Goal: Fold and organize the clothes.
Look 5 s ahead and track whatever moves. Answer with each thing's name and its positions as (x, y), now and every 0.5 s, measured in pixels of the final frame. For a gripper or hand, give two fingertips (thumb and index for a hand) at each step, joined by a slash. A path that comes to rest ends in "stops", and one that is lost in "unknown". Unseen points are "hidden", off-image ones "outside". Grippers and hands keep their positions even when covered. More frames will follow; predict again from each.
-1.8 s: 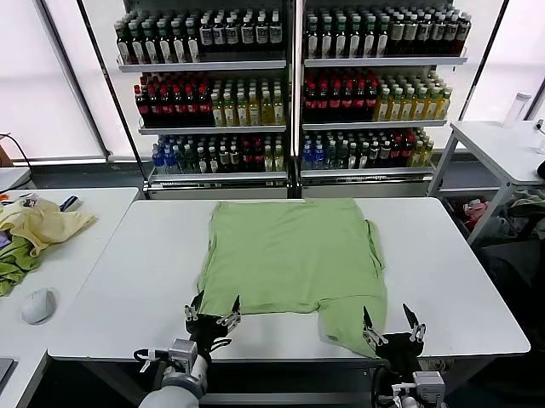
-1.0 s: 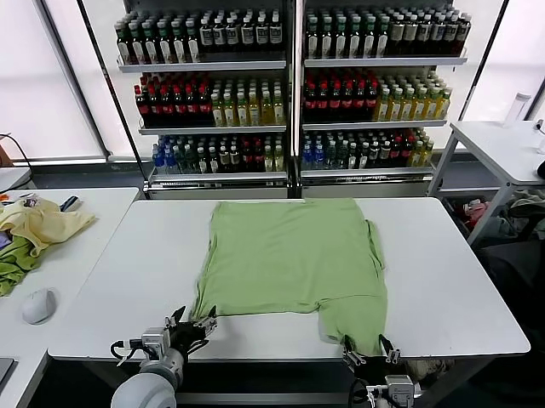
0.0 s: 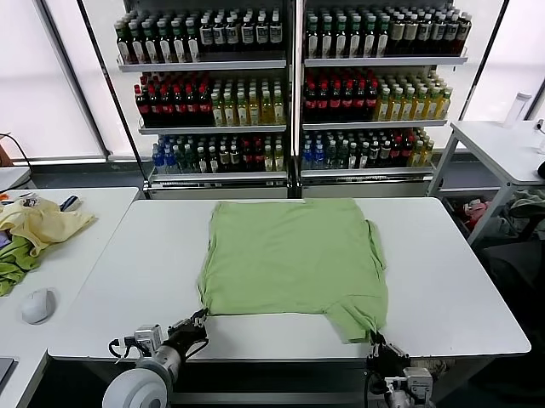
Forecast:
green polo shirt: (295, 262) (293, 252) (291, 241) (290, 240) (290, 240) (291, 240) (291, 241) (293, 248) (294, 254) (295, 262) (295, 276)
human hand: outside outside (542, 170)/(531, 181) (539, 177)/(525, 184) (543, 176)/(536, 182) (540, 181)/(527, 187) (536, 185)/(519, 190) outside outside outside outside
robot's left gripper: (205, 310)/(207, 310) (198, 282)/(200, 282) (205, 265)/(207, 265) (210, 260)/(212, 260) (199, 261)/(214, 261) (189, 271)/(219, 270) (203, 267)/(221, 266) (210, 267)/(213, 267) (208, 273)/(210, 273) (196, 299)/(198, 299) (181, 316)/(197, 316)
robot's right gripper: (376, 318)/(373, 318) (378, 281)/(375, 282) (372, 252)/(369, 252) (363, 240)/(360, 240) (374, 244)/(356, 248) (396, 263)/(365, 266) (383, 267)/(366, 267) (374, 269)/(371, 269) (378, 279)/(375, 280) (387, 305)/(384, 306) (397, 301)/(377, 305)

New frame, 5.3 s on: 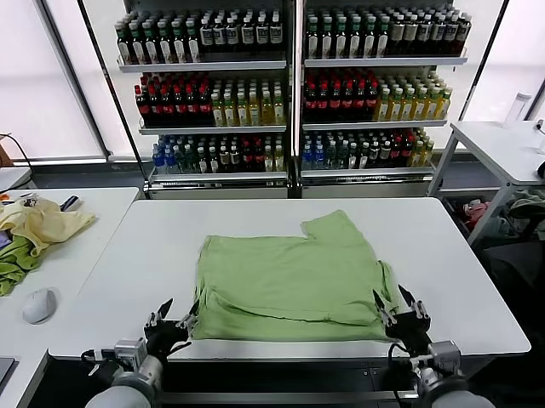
green polo shirt: (295, 284) (294, 284) (293, 284) (293, 284) (291, 280) (286, 281) (285, 281) (287, 285) (289, 293) (291, 300) (291, 300)
human hand: outside (538, 151)/(514, 159) (532, 137)/(501, 166) (528, 150)/(500, 178) (526, 154)/(499, 185) (537, 160)/(512, 173) outside outside outside outside outside
robot's left gripper: (171, 301)/(199, 302) (177, 260)/(208, 260) (191, 237)/(220, 238) (199, 243)/(226, 244) (203, 248)/(218, 248) (207, 250)/(209, 250) (202, 239)/(204, 239) (204, 245)/(206, 245) (207, 274)/(209, 275) (203, 284)/(217, 288) (186, 278)/(218, 285)
robot's right gripper: (396, 276)/(365, 282) (370, 238)/(340, 243) (364, 218)/(337, 221) (365, 221)/(338, 224) (355, 234)/(341, 235) (344, 236)/(342, 237) (344, 225)/(342, 225) (358, 229)/(356, 229) (369, 261)/(366, 261) (378, 275)/(365, 277) (391, 276)/(360, 281)

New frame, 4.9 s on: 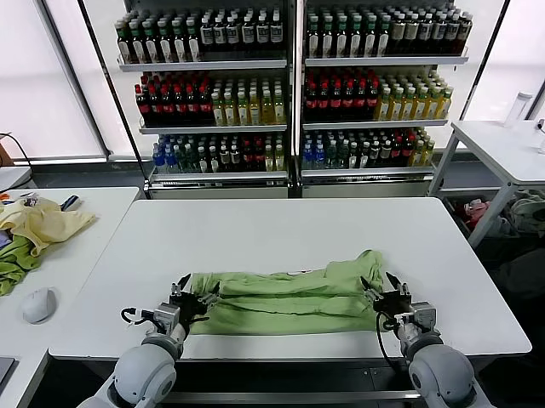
green polo shirt: (291, 300) (290, 300) (289, 300) (279, 300) (219, 294) (236, 292) (253, 292) (259, 293) (258, 294) (257, 294) (254, 292)
human hand: outside outside outside (538, 190)/(517, 196) outside outside outside outside (542, 196)/(530, 196) outside outside
robot's left gripper: (189, 278)/(218, 286) (183, 281)/(216, 283) (195, 296)/(210, 295) (187, 296)/(190, 295) (130, 265)/(133, 265) (180, 252)/(182, 251) (239, 259)/(242, 258) (273, 264)/(287, 263) (235, 262)/(264, 259) (195, 285)/(226, 283) (203, 293)/(226, 290)
robot's right gripper: (388, 276)/(360, 280) (394, 278)/(361, 283) (394, 277)/(361, 282) (398, 274)/(364, 278) (395, 270)/(361, 274) (393, 268)/(359, 273) (391, 265)/(358, 271) (391, 264)/(357, 269) (387, 264)/(354, 269) stops

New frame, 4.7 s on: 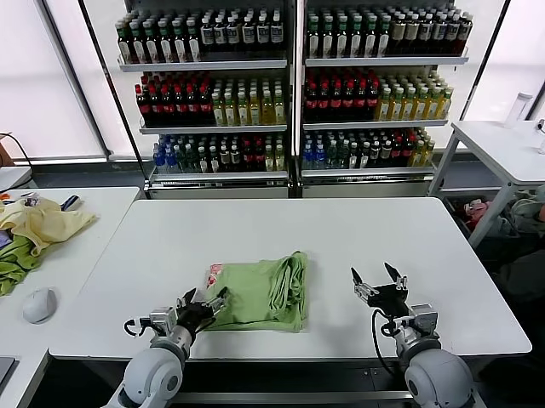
green polo shirt: (257, 294) (252, 290) (246, 286) (222, 277) (148, 257) (183, 260) (236, 265) (243, 268) (244, 268) (255, 264) (272, 257)
robot's left gripper: (195, 292)/(225, 291) (213, 291)/(228, 288) (226, 282)/(228, 281) (195, 263)/(196, 262) (125, 223)/(127, 221) (211, 252)/(213, 252) (275, 250)/(285, 254) (246, 238)/(276, 243) (189, 244)/(222, 245) (176, 250)/(209, 250) (172, 253)/(207, 253)
robot's right gripper: (384, 267)/(351, 272) (385, 267)/(352, 272) (383, 267)/(350, 271) (382, 263)/(350, 267) (380, 255)/(347, 260) (381, 253)/(347, 258) (377, 251)/(344, 256) (346, 250)/(315, 253) (303, 254)/(276, 253) (287, 259)/(279, 258) (307, 245)/(304, 245)

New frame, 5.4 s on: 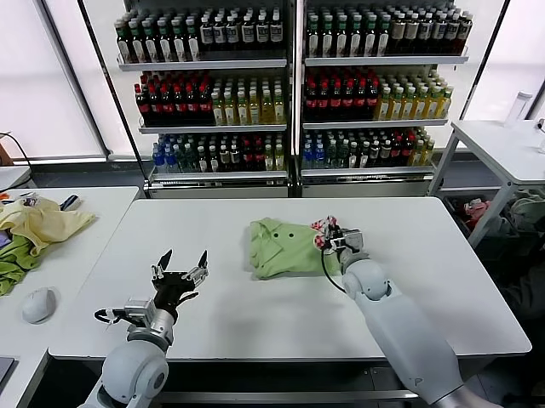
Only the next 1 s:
robot's right gripper: (333, 226)/(329, 227) (365, 215)/(344, 219) (390, 230)/(356, 234)

